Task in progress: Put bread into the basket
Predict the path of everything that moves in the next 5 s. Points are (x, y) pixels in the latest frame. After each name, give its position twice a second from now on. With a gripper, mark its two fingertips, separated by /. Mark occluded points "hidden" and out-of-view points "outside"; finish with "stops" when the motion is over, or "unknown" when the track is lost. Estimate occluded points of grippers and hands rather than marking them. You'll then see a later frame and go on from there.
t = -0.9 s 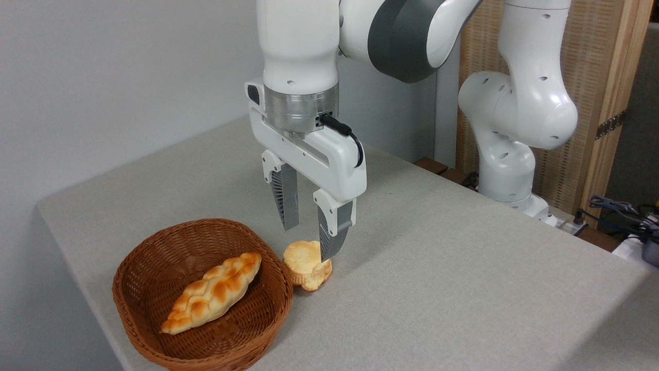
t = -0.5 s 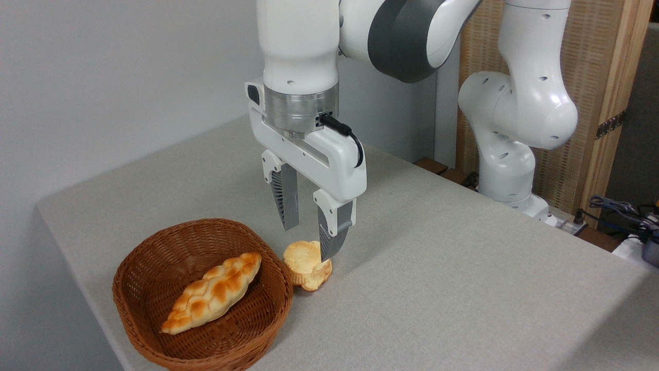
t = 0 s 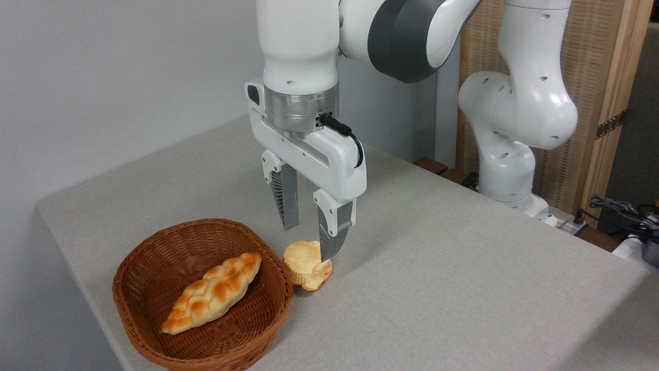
small round bread roll: (307, 265) (307, 265) (304, 262) (302, 259) (300, 257) (301, 257) (304, 257) (307, 257) (309, 258) (307, 258) (296, 253)
robot gripper with gray fingers: (290, 228)/(327, 259) (290, 233)/(325, 265) (293, 239)/(324, 269) (295, 245)/(323, 272) (297, 250)/(322, 275) (299, 251)/(321, 272) (303, 250)/(321, 266) (303, 244)/(319, 258) (304, 241)/(319, 254) (300, 240)/(315, 253) (288, 236)/(304, 247)

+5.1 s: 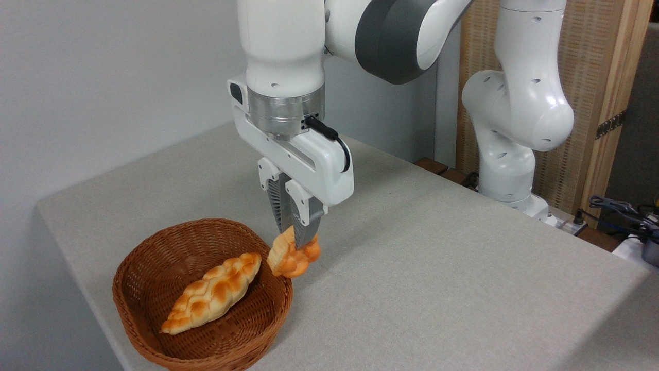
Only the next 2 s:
small round bread roll: (293, 253) (249, 259) (180, 322) (174, 327) (171, 330)
robot gripper with gray fingers: (285, 235)/(302, 246) (243, 241)/(258, 255) (238, 238)/(264, 260) (271, 235)/(304, 262) (291, 233)/(328, 263)

